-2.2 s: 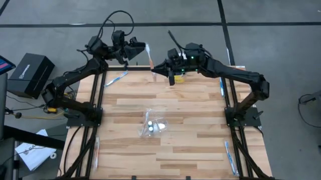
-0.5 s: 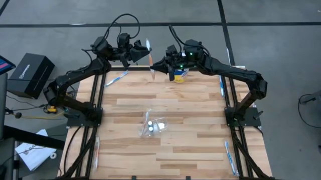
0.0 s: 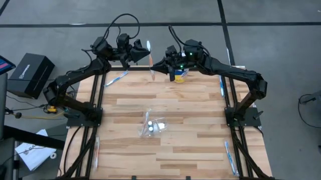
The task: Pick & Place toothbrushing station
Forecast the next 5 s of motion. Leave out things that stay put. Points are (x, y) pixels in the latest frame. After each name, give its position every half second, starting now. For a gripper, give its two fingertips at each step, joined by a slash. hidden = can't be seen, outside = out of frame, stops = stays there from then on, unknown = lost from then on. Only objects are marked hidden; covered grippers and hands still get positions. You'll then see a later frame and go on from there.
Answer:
orange toothbrush: (151, 61) (151, 61) (152, 60) (146, 54) (143, 59) (148, 77) (150, 97) (149, 109) (146, 115) (144, 122) (142, 124)
robot's left gripper: (151, 50)/(150, 51) (150, 51)/(150, 51) (150, 53)/(150, 53) (144, 49)/(144, 49) (142, 56)/(142, 56) (147, 69)/(147, 69) (152, 93)/(152, 93) (147, 113)/(147, 113) (146, 124)/(146, 124) (143, 123)/(143, 123) (142, 123)/(142, 123)
robot's right gripper: (150, 69)/(150, 69) (150, 69)/(150, 68) (151, 70)/(150, 65) (156, 62)/(155, 57) (165, 50)/(164, 45) (174, 50)/(173, 44) (172, 58)/(170, 53) (168, 66)/(166, 60) (165, 74)/(163, 67) stops

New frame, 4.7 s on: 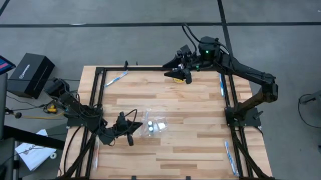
robot's left gripper: (143, 123)/(143, 123) (141, 125)/(141, 125) (141, 128)/(141, 129) (140, 125)/(142, 131) (141, 119)/(143, 125) (141, 111)/(144, 117) (124, 85)/(127, 90) (115, 80)/(120, 83) (116, 84)/(121, 87) (115, 78)/(121, 80) (114, 81)/(120, 83)
robot's right gripper: (164, 74)/(163, 67) (164, 74)/(163, 67) (164, 75)/(162, 68) (164, 77)/(162, 70) (165, 75)/(163, 68) (167, 71)/(164, 64) (168, 64)/(165, 57) (171, 59)/(168, 53) (175, 51)/(171, 45) (175, 44)/(173, 37) (175, 43)/(172, 37)

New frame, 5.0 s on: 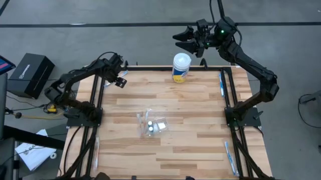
blue and white toothbrush: (116, 79) (116, 79) (116, 79) (116, 79) (116, 79) (116, 79) (116, 79) (122, 77) (132, 52) (142, 41) (148, 50)
robot's left gripper: (114, 81)/(120, 83) (111, 80)/(116, 83) (113, 81)/(118, 83) (116, 76)/(120, 78) (117, 79)/(121, 81) (117, 77)/(122, 80) (116, 78)/(120, 80) (122, 77)/(123, 77) (137, 53)/(137, 53) (138, 38)/(138, 38) (152, 52)/(152, 52)
robot's right gripper: (175, 43)/(172, 37) (176, 45)/(172, 39) (176, 45)/(172, 40) (179, 44)/(175, 39) (181, 43)/(177, 38) (181, 43)/(177, 38) (181, 42)/(178, 37) (182, 41)/(179, 37) (182, 41)/(179, 36) (181, 38)/(178, 32) (167, 45)/(162, 39)

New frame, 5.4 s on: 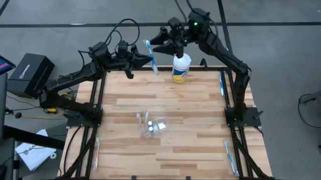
blue and white toothbrush: (151, 57) (151, 58) (151, 58) (152, 60) (157, 51) (166, 63) (174, 76) (180, 87) (174, 94) (168, 101) (163, 108)
robot's left gripper: (152, 58)/(152, 58) (152, 59)/(152, 60) (152, 60)/(152, 60) (152, 59)/(152, 60) (149, 54)/(148, 58) (132, 39)/(133, 43) (134, 42)/(135, 45) (137, 45)/(138, 48) (144, 50)/(144, 53) (147, 54)/(147, 58) (147, 54)/(147, 57)
robot's right gripper: (153, 50)/(149, 44) (150, 53)/(146, 47) (149, 51)/(147, 48) (148, 49)/(147, 49) (152, 40)/(152, 40) (169, 35)/(169, 35) (176, 65)/(176, 65) (178, 78)/(178, 78) (166, 91)/(166, 91) (160, 96)/(160, 96) (160, 99)/(160, 99)

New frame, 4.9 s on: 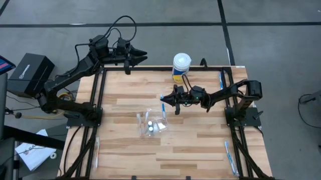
blue and white toothbrush: (163, 107) (163, 110) (161, 113) (159, 115) stops
robot's left gripper: (147, 54)/(147, 57) (147, 53)/(147, 57) (147, 53)/(147, 57) (147, 53)/(147, 57) (147, 53)/(147, 57) (147, 53)/(147, 57) (147, 53)/(147, 57) (141, 69)/(142, 71) (135, 88)/(138, 89) (142, 82)/(144, 84) (142, 75)/(144, 77)
robot's right gripper: (160, 99)/(160, 99) (160, 101)/(160, 101) (156, 104)/(156, 104) (154, 107)/(154, 107) (154, 108)/(154, 106) (156, 113)/(154, 108) (159, 99)/(158, 93) (172, 72)/(172, 66) (181, 56)/(183, 50) (201, 76)/(209, 72) (208, 81)/(217, 81)

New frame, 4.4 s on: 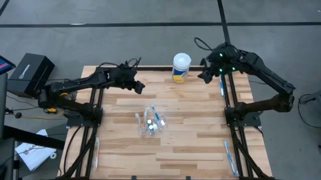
robot's left gripper: (142, 84)/(145, 86) (142, 76)/(144, 78) stops
robot's right gripper: (197, 75)/(203, 71) (208, 82)/(217, 82) (209, 79)/(217, 79) (203, 79)/(211, 80) (215, 85)/(223, 87) (218, 89)/(226, 91) (216, 95)/(224, 96) (218, 96)/(223, 97) (217, 96)/(217, 96) (199, 107)/(199, 107) (191, 126)/(191, 126)

